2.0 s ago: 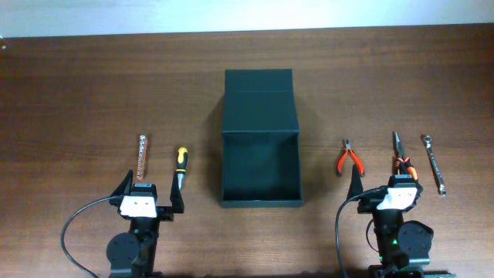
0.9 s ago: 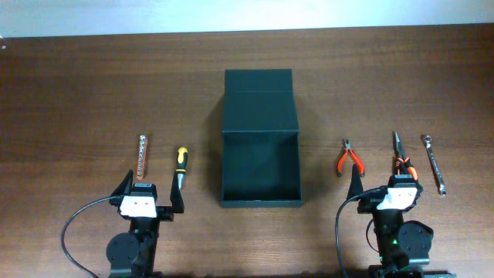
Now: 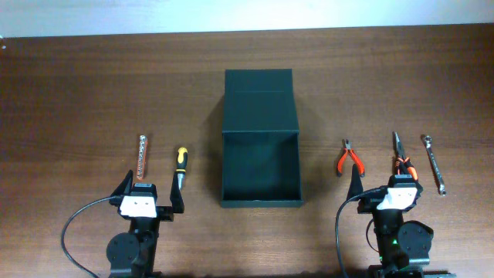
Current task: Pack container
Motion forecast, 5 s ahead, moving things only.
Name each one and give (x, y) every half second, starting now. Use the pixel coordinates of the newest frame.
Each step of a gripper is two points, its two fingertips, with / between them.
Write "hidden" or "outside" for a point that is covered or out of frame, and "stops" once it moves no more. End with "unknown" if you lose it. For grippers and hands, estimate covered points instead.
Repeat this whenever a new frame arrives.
robot's right gripper: (356, 166)/(398, 165) (356, 166)/(398, 165) (356, 166)/(398, 165) (356, 166)/(398, 165) (356, 166)/(397, 165) (336, 179)/(373, 169) (366, 164)/(411, 164) (352, 158)/(393, 161) (348, 162)/(387, 167) (354, 159)/(393, 167) (418, 120)/(466, 130)

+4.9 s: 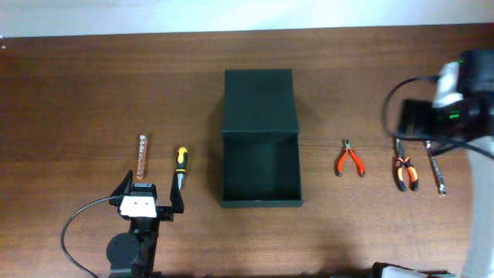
robot's right gripper: (401, 123)/(448, 133) (452, 121)/outside (433, 131)/(476, 133) (439, 134)/(481, 136) (443, 135)/(483, 135) (435, 141)/(473, 141) (428, 154)/(464, 155) (422, 162)/(457, 165) (424, 165)/(460, 167) (425, 165)/(462, 168) (420, 169)/(456, 171)

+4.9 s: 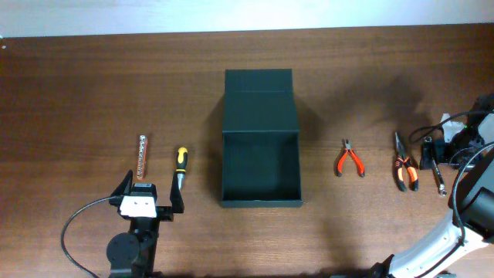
silver wrench: (435, 165) (435, 165) (435, 165) (430, 143) (424, 116) (418, 89) (326, 110) (260, 137) (262, 152) (263, 162) (263, 170)
robot's right gripper: (421, 168)/(457, 171) (420, 169)/(456, 171) (424, 168)/(449, 170) (433, 168)/(440, 169) (437, 168)/(437, 168) (427, 98)/(427, 98) (304, 98)/(304, 98) (256, 151)/(256, 150) (261, 152)/(262, 152) (265, 166)/(265, 166) (265, 173)/(265, 173)

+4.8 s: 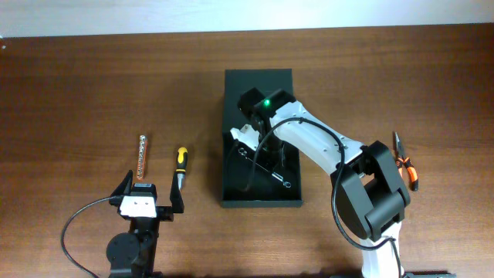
silver wrench: (265, 168) (261, 172) (256, 176) (253, 179) stops
robot's right gripper: (266, 172)/(266, 171) (262, 174)/(265, 169) (252, 181)/(273, 157) (265, 123)/(296, 96) (358, 118)/(407, 108) (347, 145)/(387, 142) (335, 156)/(372, 156) (323, 148)/(358, 157) (320, 148)/(355, 158) (317, 162)/(352, 170) (318, 157)/(352, 165)

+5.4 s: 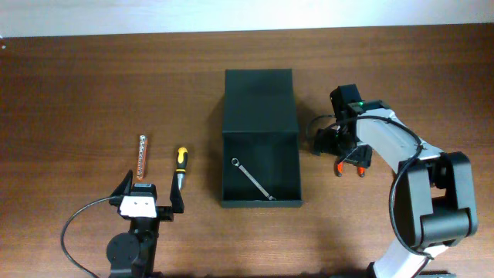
small red-handled cutting pliers: (350, 159) (350, 159) (350, 159) (350, 159) (348, 158) (345, 157) (348, 149) (305, 132) (280, 134) (268, 148) (256, 162)
robot's right gripper: (320, 154)/(353, 164) (319, 153)/(353, 163) (319, 155)/(352, 164) (318, 156)/(352, 165) (327, 158)/(342, 162) (332, 160)/(336, 161) (339, 153)/(339, 153) (312, 117)/(312, 117) (259, 141)/(261, 140) (258, 153)/(261, 151) (261, 167)/(267, 164)

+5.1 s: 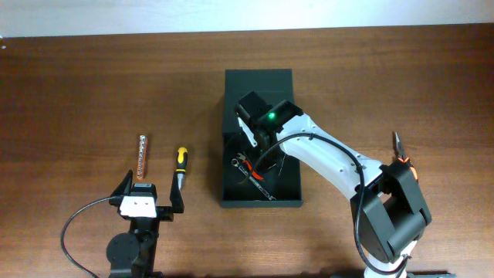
robot's right gripper: (259, 168)/(268, 163) (264, 129)/(300, 115) (349, 122)/(392, 123) (396, 146)/(448, 157) (413, 137)/(462, 153) (392, 150)/(435, 148) (379, 157)/(417, 155) (377, 161)/(413, 164) (375, 161)/(411, 164) (370, 171)/(404, 174) (370, 168)/(405, 172)

